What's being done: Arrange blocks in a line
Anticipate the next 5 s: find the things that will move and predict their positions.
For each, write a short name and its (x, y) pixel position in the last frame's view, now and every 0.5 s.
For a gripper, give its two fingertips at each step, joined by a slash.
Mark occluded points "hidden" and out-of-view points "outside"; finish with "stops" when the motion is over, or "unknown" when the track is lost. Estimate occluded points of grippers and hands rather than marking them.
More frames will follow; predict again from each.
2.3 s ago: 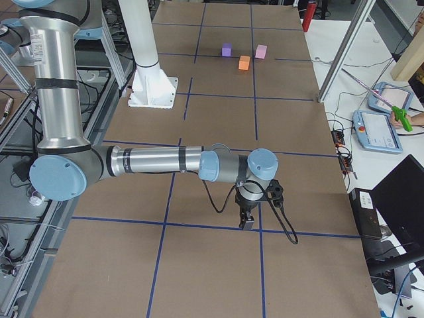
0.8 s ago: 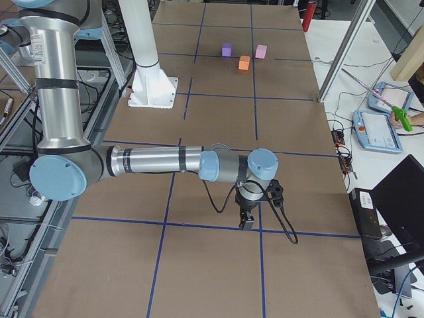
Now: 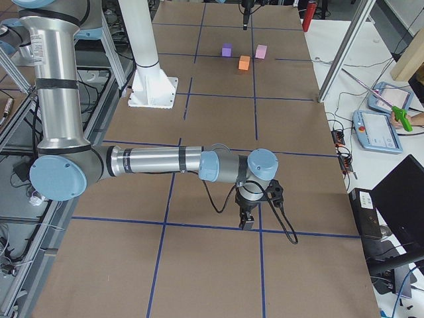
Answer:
orange block: (244, 63) (244, 63) (244, 63) (244, 63) (244, 63) (244, 62) (246, 59) (248, 55) (249, 50) (250, 38) (249, 36)
robot's left gripper: (244, 27)/(242, 33) (245, 42)/(243, 49) (243, 52)/(241, 59) (242, 56)/(240, 62) (243, 57)/(241, 64) (244, 59)/(243, 66) (243, 61)/(242, 68) (243, 63)/(242, 67) (248, 49)/(247, 53) (249, 33)/(248, 37) (247, 31)/(246, 35)

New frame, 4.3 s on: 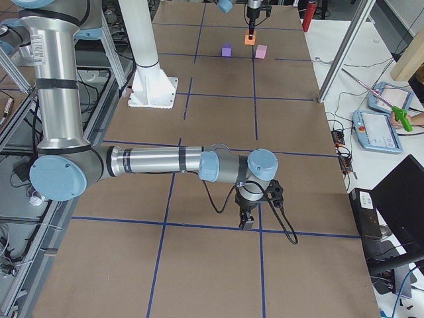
orange block: (250, 38) (249, 37) (248, 36) (247, 41) (246, 45) (246, 47) (245, 48) stops
robot's left gripper: (248, 37)/(248, 42) (247, 29)/(246, 34) (246, 36)/(246, 40) (245, 41)/(245, 45) (244, 45)/(243, 49) (243, 47)/(243, 50) (243, 48)/(242, 51) (243, 48)/(242, 52) (242, 46)/(241, 52) (244, 45)/(243, 50) (253, 25)/(252, 31)

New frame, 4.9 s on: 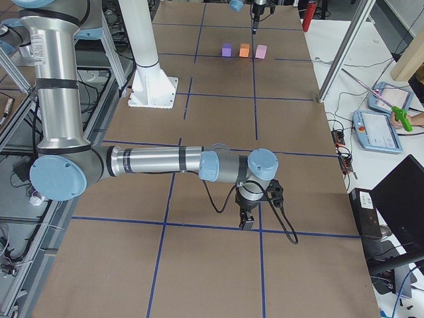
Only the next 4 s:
robot's left gripper: (251, 32)/(250, 38) (255, 6)/(252, 12) outside outside outside outside stops

